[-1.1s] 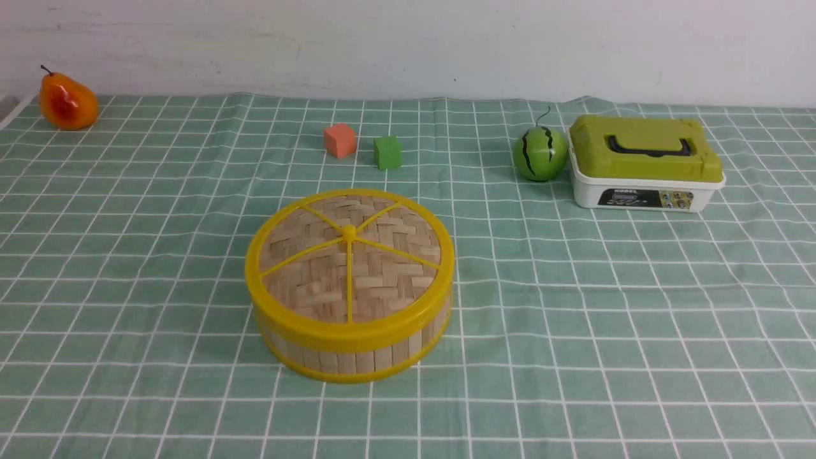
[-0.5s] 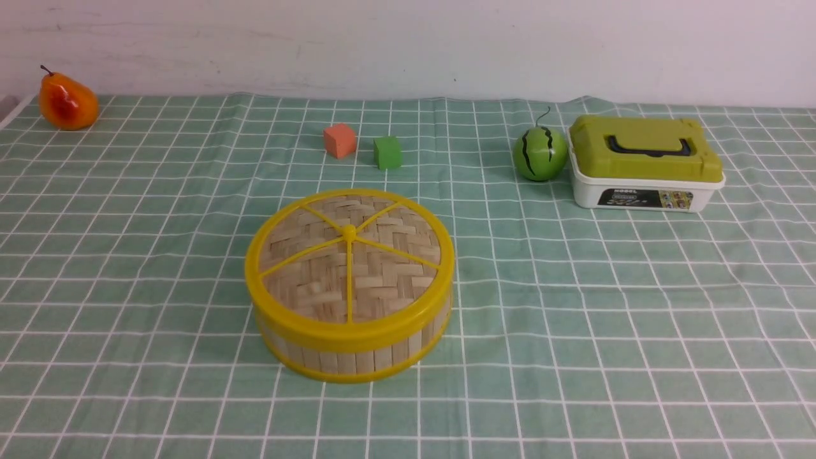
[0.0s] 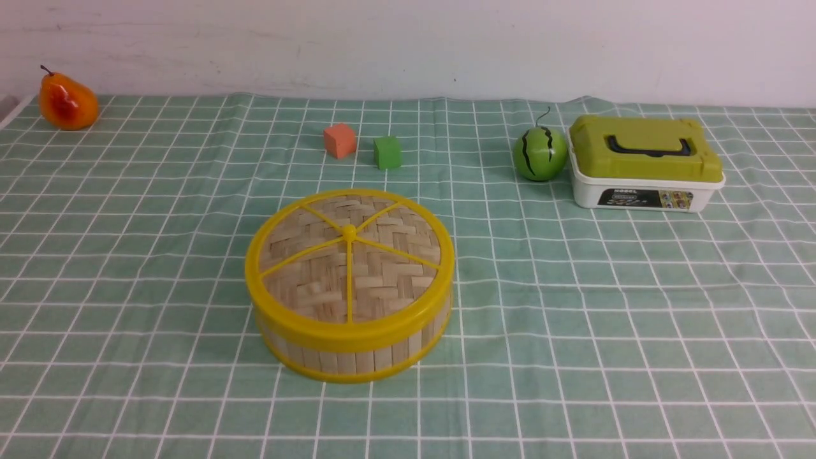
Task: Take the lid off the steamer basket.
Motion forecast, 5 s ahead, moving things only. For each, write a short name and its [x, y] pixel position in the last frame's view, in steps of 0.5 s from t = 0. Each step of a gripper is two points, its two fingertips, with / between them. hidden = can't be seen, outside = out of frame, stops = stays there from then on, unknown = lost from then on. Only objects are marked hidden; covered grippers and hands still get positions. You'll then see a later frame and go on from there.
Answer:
yellow-rimmed woven steamer lid: [349, 266] [349, 266] [349, 266] [349, 266] [349, 266] [349, 266] [349, 266] [349, 266] [349, 266] [342, 246] [226, 255]
robot's left gripper: outside outside outside/[38, 450] [59, 423]/[59, 423] [224, 333]/[224, 333] [323, 238]/[327, 237] [339, 236]/[374, 241] [336, 234]/[370, 241] [345, 228]/[361, 232] [347, 227]/[358, 230] [202, 119]/[218, 123]

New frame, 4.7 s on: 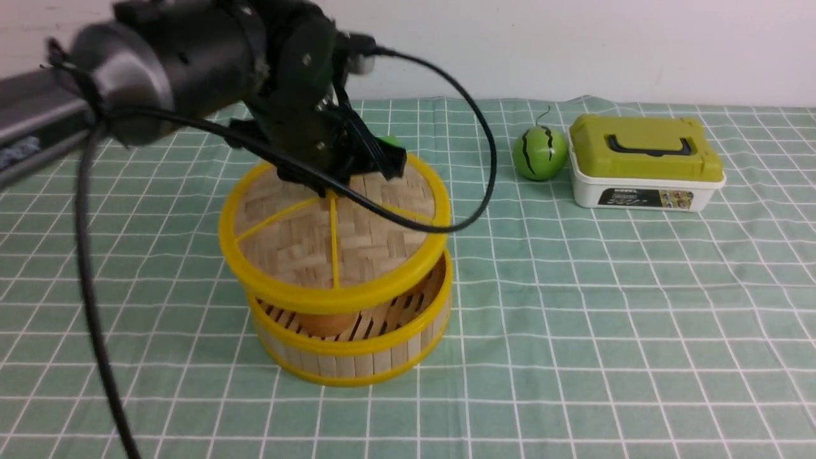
yellow-rimmed woven steamer lid: [335, 228] [130, 278] [114, 308] [145, 333] stops
robot's left gripper: [327, 180]/[340, 182] [81, 182]/[99, 184] [134, 291]/[148, 292] [118, 294]/[149, 293] [77, 175]/[86, 174] [37, 89]/[37, 89] outside outside outside outside outside

